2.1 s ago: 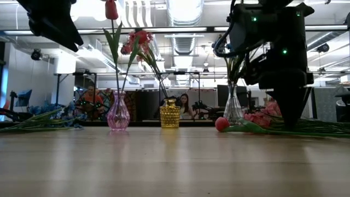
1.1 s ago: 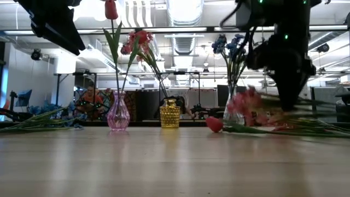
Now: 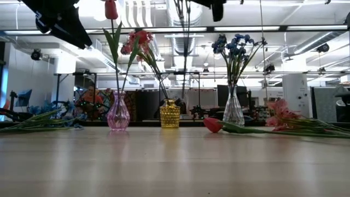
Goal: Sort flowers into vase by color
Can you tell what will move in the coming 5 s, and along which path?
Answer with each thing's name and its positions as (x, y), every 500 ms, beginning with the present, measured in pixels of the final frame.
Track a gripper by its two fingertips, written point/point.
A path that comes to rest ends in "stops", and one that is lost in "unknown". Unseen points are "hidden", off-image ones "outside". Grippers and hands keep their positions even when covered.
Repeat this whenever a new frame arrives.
pink flower bunch: (184, 19) (176, 28) (170, 38) (170, 44) (171, 49) (172, 54) (174, 56) (175, 57) (175, 57) (174, 56) (172, 55)
robot's right gripper: outside (179, 11)/(180, 11) (167, 28)/(167, 29) (168, 35)/(168, 35) (169, 40)/(169, 40) (170, 47)/(170, 47) (171, 50)/(172, 50) (173, 52)/(174, 53) (171, 52)/(175, 53) (172, 46)/(178, 49) (174, 34)/(179, 37)

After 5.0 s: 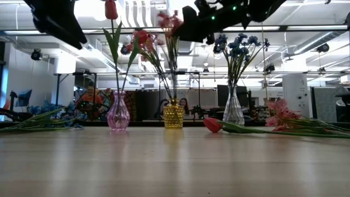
blue flower bunch: (38, 120) (38, 120) (38, 120) (38, 120) (38, 120) (38, 120) (38, 121) (39, 122) (42, 121) (47, 117) (40, 92)
robot's left gripper: (81, 47)/(86, 43) (54, 64)/(59, 59) (18, 80)/(31, 84) (19, 102)/(35, 109) (23, 105)/(38, 112) (15, 113)/(30, 122) (20, 123)/(31, 131) (25, 128)/(26, 129) (20, 128)/(21, 128) (34, 114)/(34, 114) (11, 78)/(11, 78)
robot's right gripper: (174, 34)/(179, 37) (185, 15)/(190, 21) (190, 11)/(194, 17) (190, 9)/(194, 16) (191, 6)/(194, 13) (190, 4)/(194, 11) outside/(192, 7) outside/(192, 4) outside/(192, 6) outside/(192, 6) outside/(194, 1)

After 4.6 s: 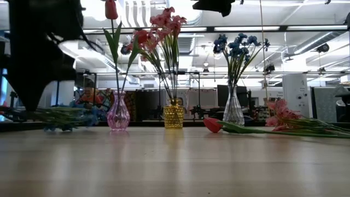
blue flower bunch: (49, 115) (37, 86) hidden hidden (92, 1) (103, 4) (117, 6) (122, 4) (128, 3) (131, 3) (134, 2)
robot's left gripper: (31, 110)/(31, 110) (3, 68)/(3, 68) outside outside outside outside outside outside outside outside outside
robot's right gripper: outside/(192, 6) outside outside outside outside/(237, 8) outside/(217, 6) outside outside outside outside outside

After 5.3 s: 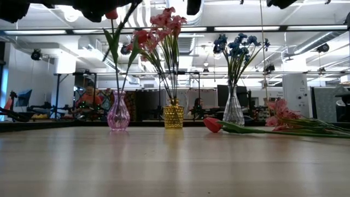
blue flower bunch: (136, 2) (181, 8) (226, 14) (227, 19) (229, 25) (230, 30) (230, 33) (231, 36) (231, 40) (232, 42) (232, 43)
robot's left gripper: outside outside outside (137, 5)/(140, 3) stops
robot's right gripper: outside (203, 4)/(204, 5) (223, 22)/(224, 23) (228, 21)/(229, 21) (227, 26)/(228, 27) (228, 29)/(229, 29) (228, 31)/(229, 32) (227, 34)/(228, 34) (228, 36)/(229, 36) (229, 41)/(230, 41) (229, 41)/(230, 41)

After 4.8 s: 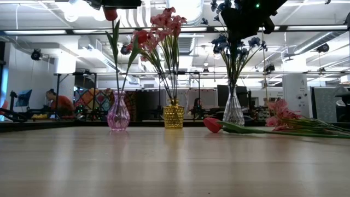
robot's right gripper: (229, 41)/(230, 41) (229, 41)/(230, 41) (229, 42)/(230, 42) (229, 43)/(230, 43) (226, 42)/(234, 43) (230, 42)/(239, 43) (229, 37)/(240, 39) (234, 36)/(243, 39) (231, 40)/(236, 42) (233, 43)/(235, 43) (232, 47)/(234, 47)

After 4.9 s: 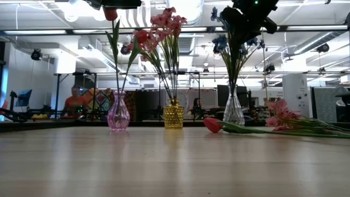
blue flower bunch: (234, 49) (230, 53) (230, 54) (230, 54) (231, 56) (231, 58) (230, 61) (230, 63) (230, 61) stops
robot's right gripper: (232, 46)/(235, 46) (229, 51)/(234, 51) (230, 51)/(235, 52) (230, 52)/(233, 53) (230, 55)/(233, 56) (230, 56)/(233, 57) (229, 62)/(232, 63) (228, 66)/(231, 66) (227, 57)/(235, 57) (227, 46)/(236, 48) (227, 34)/(235, 37)

